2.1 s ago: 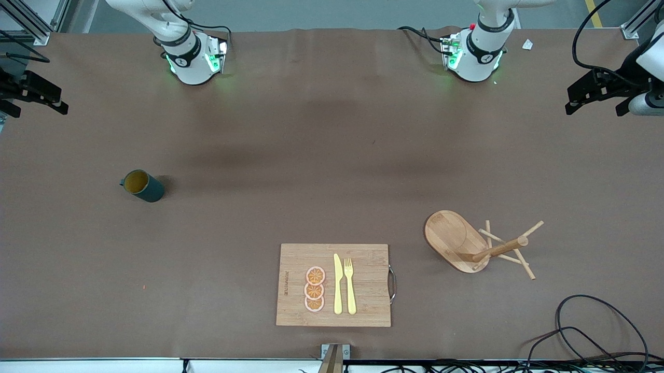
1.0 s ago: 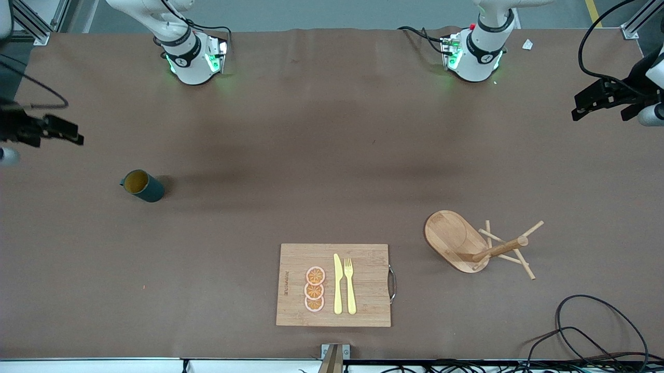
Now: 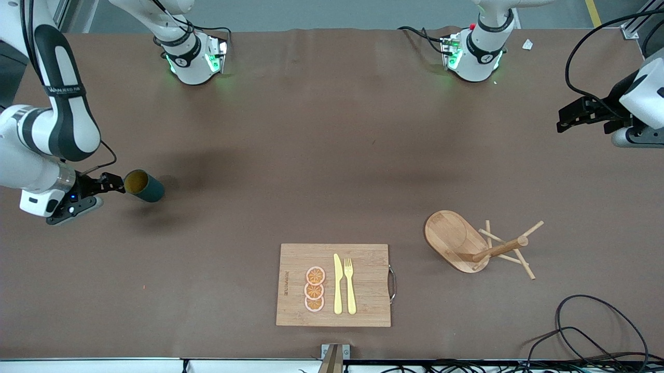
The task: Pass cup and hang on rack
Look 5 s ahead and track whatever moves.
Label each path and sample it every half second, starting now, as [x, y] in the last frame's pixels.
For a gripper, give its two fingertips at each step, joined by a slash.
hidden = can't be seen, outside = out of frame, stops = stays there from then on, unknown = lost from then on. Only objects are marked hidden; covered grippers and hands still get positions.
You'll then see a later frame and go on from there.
dark teal cup: [143, 185] [143, 185] [144, 185] [150, 185] [200, 183] [265, 181] [321, 178] [329, 178] [337, 178] stops
robot's left gripper: [560, 129]/[603, 130] [559, 131]/[602, 133] [561, 131]/[604, 132] [560, 131]/[604, 132] [561, 131]/[604, 132] [561, 131]/[604, 133] [561, 131]/[604, 133] [560, 131]/[603, 133] [536, 132]/[579, 136] [495, 129]/[538, 133] [423, 135]/[463, 131]
robot's right gripper: [93, 204]/[121, 190] [110, 198]/[135, 185] [120, 194]/[134, 185] [130, 190]/[131, 189] [182, 185]/[183, 185] [261, 175]/[263, 175] [311, 179]/[312, 179] [323, 180]/[324, 180] [325, 179]/[330, 179] [297, 181]/[322, 178] [199, 191]/[233, 190]

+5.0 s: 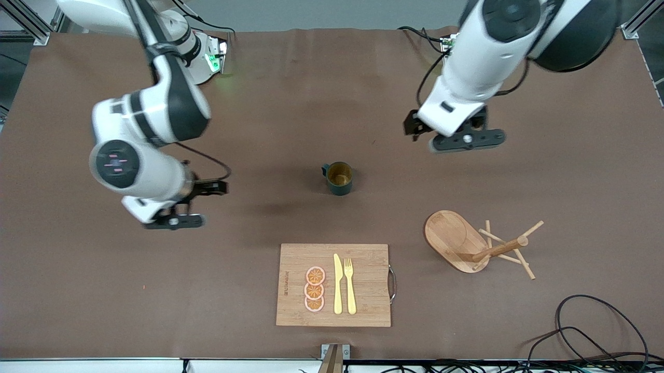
dark teal cup: [338, 178] [338, 178] [338, 178] [338, 178] [338, 178] [338, 178] [339, 180] [340, 183] [341, 187] [362, 192] [388, 202]
robot's left gripper: [416, 137]/[455, 133] [351, 145]/[384, 133] [323, 153]/[347, 135] [314, 165]/[333, 146] [313, 174]/[329, 158] [318, 178]/[331, 164] [322, 178]/[333, 166] [326, 175]/[330, 171] [326, 180]/[330, 176] [344, 183]/[349, 177] [374, 193]/[378, 186]
robot's right gripper: [187, 193]/[221, 191] [99, 195]/[135, 194] [66, 193]/[104, 192] [61, 190]/[100, 189] [67, 178]/[105, 181] [52, 154]/[93, 156] [43, 139]/[85, 141] [36, 129]/[79, 131] [32, 117]/[76, 118] [23, 115]/[67, 116] [21, 116]/[64, 115]

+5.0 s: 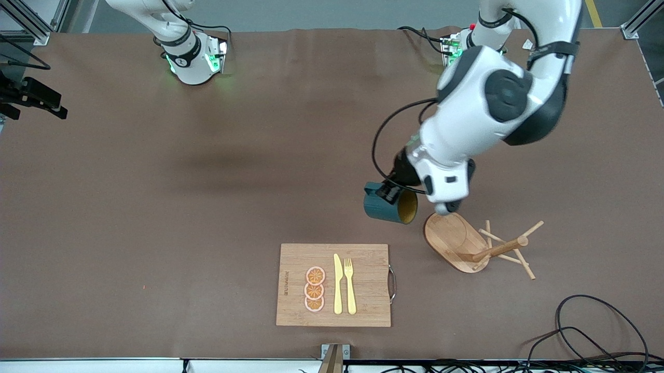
dark teal cup: [390, 203] [417, 212] [442, 218] [457, 225] [465, 229] [474, 233] [479, 235] stops
robot's left gripper: [378, 195]/[382, 188] [418, 203]/[421, 196] [449, 212]/[451, 206] [467, 220]/[469, 213] [482, 225]/[483, 218] [486, 230]/[486, 223] [490, 233]/[490, 226] [495, 235]/[495, 227] [501, 241]/[500, 225] [515, 250]/[511, 215] [521, 221]/[524, 192]

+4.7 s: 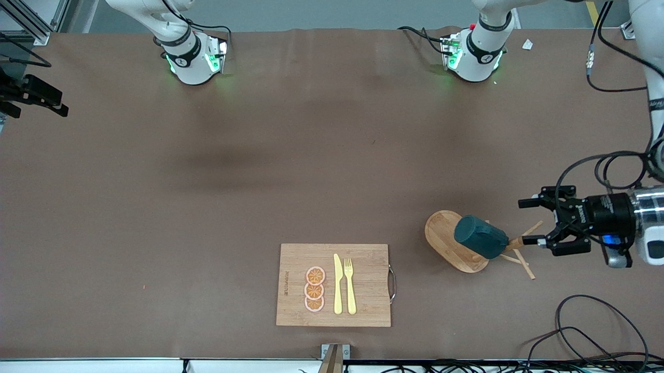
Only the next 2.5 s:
robot's left gripper: [523, 240]/[519, 206] [522, 208]/[534, 185] [538, 180]/[572, 165] [588, 139]/[632, 132] [571, 110]/[615, 105] [554, 108]/[598, 104]

